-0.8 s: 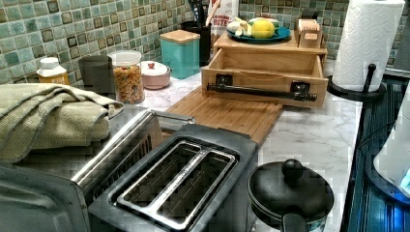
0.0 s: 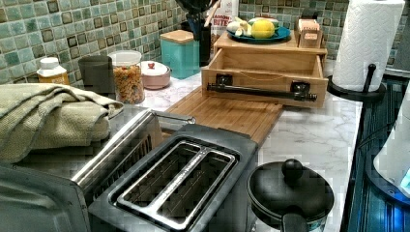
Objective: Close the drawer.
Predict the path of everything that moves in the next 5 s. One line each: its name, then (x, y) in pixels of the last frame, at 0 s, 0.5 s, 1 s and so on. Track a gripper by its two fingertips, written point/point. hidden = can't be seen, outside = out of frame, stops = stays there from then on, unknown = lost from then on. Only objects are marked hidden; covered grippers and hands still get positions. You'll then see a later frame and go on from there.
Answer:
wooden drawer with black handle: (265, 76) (265, 76) (265, 76) (265, 76) (265, 76) (265, 76) (266, 72) (267, 66) (269, 62) (269, 59) (269, 58)
black robot gripper: (198, 40)/(195, 38) (215, 64)/(213, 62) (230, 85)/(227, 83) (241, 101)/(238, 99) (252, 117)/(249, 115) (258, 111)/(256, 109) (263, 105)/(261, 103) (265, 100)/(263, 98) (265, 93)/(264, 91) (267, 87)/(265, 85) (270, 83)/(269, 81)

